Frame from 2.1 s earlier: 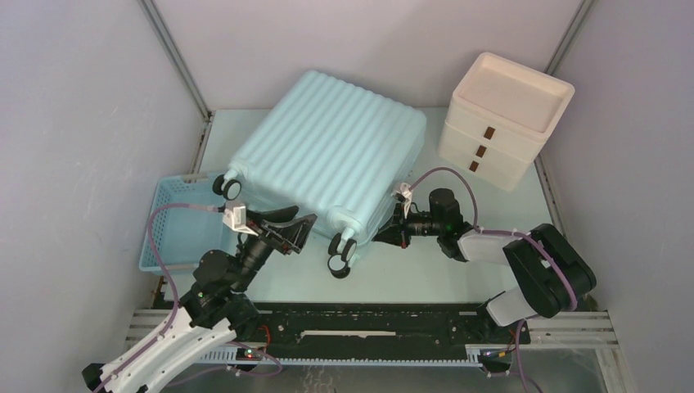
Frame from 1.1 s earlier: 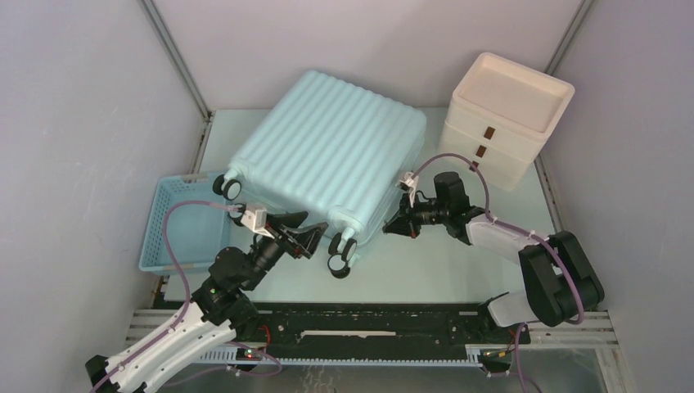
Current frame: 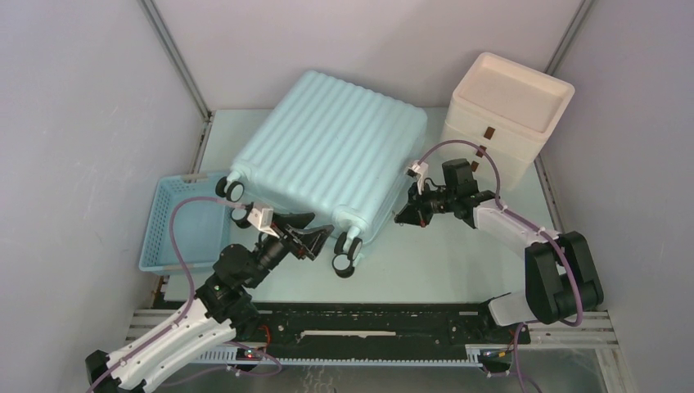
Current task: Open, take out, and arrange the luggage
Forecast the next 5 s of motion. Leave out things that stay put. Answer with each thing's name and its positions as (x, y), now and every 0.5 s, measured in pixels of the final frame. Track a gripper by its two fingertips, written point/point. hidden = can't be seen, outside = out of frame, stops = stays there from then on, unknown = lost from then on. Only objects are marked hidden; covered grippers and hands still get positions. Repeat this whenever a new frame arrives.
robot's left gripper: (315, 214)/(333, 225) (320, 223)/(339, 234) (323, 233)/(345, 246) (324, 230)/(347, 240) (336, 229)/(364, 238) (346, 235)/(359, 239) (339, 236)/(353, 242) (334, 240)/(347, 247) stops
robot's right gripper: (397, 218)/(397, 218) (400, 212)/(400, 212) (405, 204)/(405, 204) (405, 203)/(405, 203) (406, 202)/(406, 202) (407, 202)/(407, 202) (410, 195)/(410, 195) (424, 176)/(424, 176) (437, 156)/(437, 156) (435, 148)/(435, 148) (434, 146)/(436, 145)

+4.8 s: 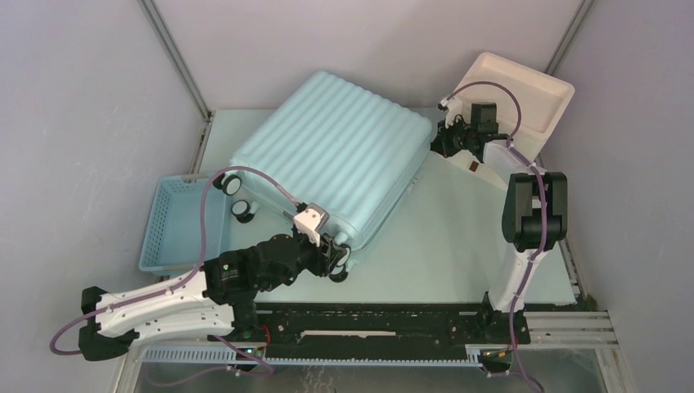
robot's left gripper: (332, 241)/(345, 249) (326, 240)/(340, 249) (312, 237)/(334, 250) (305, 184)/(332, 194) (340, 128)/(371, 125) (326, 123)/(357, 121) (318, 149)/(346, 163) (276, 158)/(300, 157) (270, 187)/(295, 183) (265, 185)/(288, 175) (261, 185)/(279, 168)
robot's right gripper: (434, 146)/(434, 146) (452, 148)/(461, 143) (457, 161)/(468, 154) (448, 174)/(462, 156) (445, 185)/(456, 168) (445, 185)/(456, 169) (445, 184)/(460, 164) (440, 147)/(456, 130) (434, 133)/(452, 126) (416, 120)/(433, 119) (409, 122)/(423, 122)

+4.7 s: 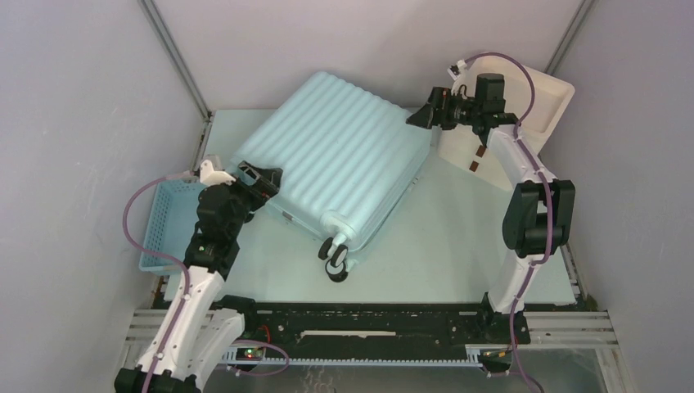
light blue ribbed suitcase: (331, 163) (339, 162) (346, 162) (350, 163) (350, 164) (350, 164) (350, 164) (348, 165) (338, 170) (327, 174) (326, 175)
robot's left gripper: (260, 184)/(280, 170) (261, 178)/(278, 163) (265, 148)/(281, 135) (271, 131)/(288, 120) (253, 132)/(276, 123) (242, 159)/(269, 156) (239, 181)/(267, 183) (242, 185)/(269, 186) (233, 182)/(262, 185) stops
robot's right gripper: (409, 120)/(424, 121) (412, 126)/(425, 125) (421, 150)/(434, 148) (418, 172)/(434, 163) (427, 201)/(444, 185) (437, 198)/(451, 175) (448, 169)/(452, 167) (432, 176)/(433, 175) (398, 214)/(398, 212) (406, 224)/(407, 211) (414, 244)/(412, 225)

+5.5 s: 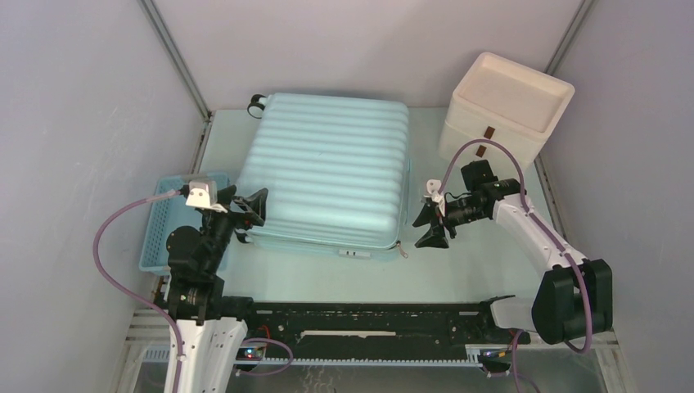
robot's right gripper: (415, 245)/(413, 226) (415, 252)/(413, 233) (408, 254)/(407, 237) (403, 259)/(401, 244) (397, 265)/(398, 252) (400, 252)/(401, 247) (401, 251)/(401, 250) (403, 250)/(405, 240) (401, 251)/(403, 239) (402, 245)/(403, 241) (405, 244)/(405, 244)

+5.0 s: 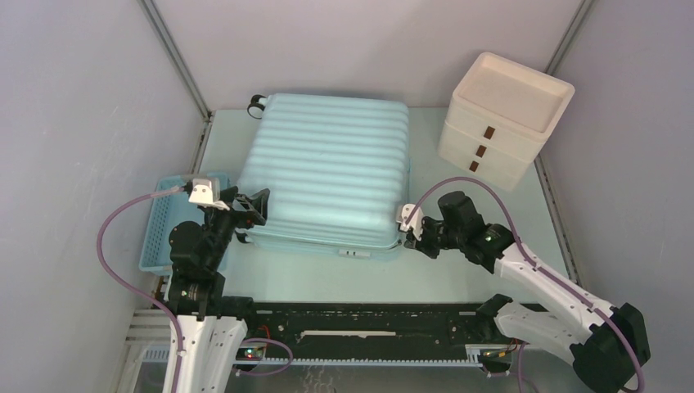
robot's left gripper: (238, 186)/(267, 188) (238, 186)/(267, 188) (238, 186)/(267, 188) (242, 186)/(270, 189) (243, 186)/(271, 190) (242, 186)/(270, 190) (243, 181)/(271, 182) (242, 155)/(267, 145) (243, 155)/(265, 139) (253, 154)/(269, 143) (259, 150)/(276, 142)
robot's right gripper: (406, 244)/(406, 244) (413, 231)/(413, 231) (415, 198)/(415, 198) (407, 155)/(407, 155) (405, 144)/(411, 141) (417, 144)/(431, 132) (423, 172)/(441, 153) (415, 181)/(427, 164) (413, 170)/(424, 163) (400, 169)/(411, 169) (394, 189)/(409, 184)

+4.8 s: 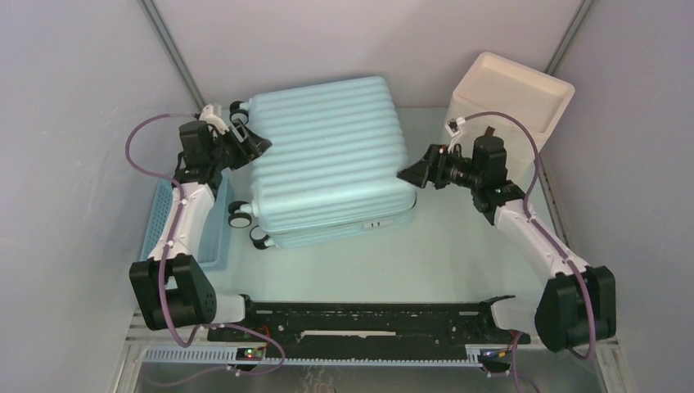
light blue ribbed suitcase: (327, 163) (327, 171) (339, 175) (347, 177) (347, 177) (347, 177) (344, 175) (341, 173) stops
robot's left gripper: (256, 152)/(272, 144) (261, 145)/(279, 139) (272, 147)/(291, 142) (277, 150)/(297, 149) (254, 159)/(280, 160) (263, 194)/(273, 196) (292, 221)/(293, 221) (287, 217)/(290, 215) (285, 215)/(292, 212) (363, 234)/(381, 248) (420, 223)/(441, 238)
robot's right gripper: (396, 176)/(410, 174) (386, 220)/(399, 208) (423, 220)/(431, 195) (438, 198)/(446, 171) (432, 176)/(437, 153) (423, 181)/(424, 168) (423, 178)/(423, 178) (421, 188)/(421, 188) (422, 191)/(422, 191) (423, 185)/(423, 185) (425, 184)/(425, 184)

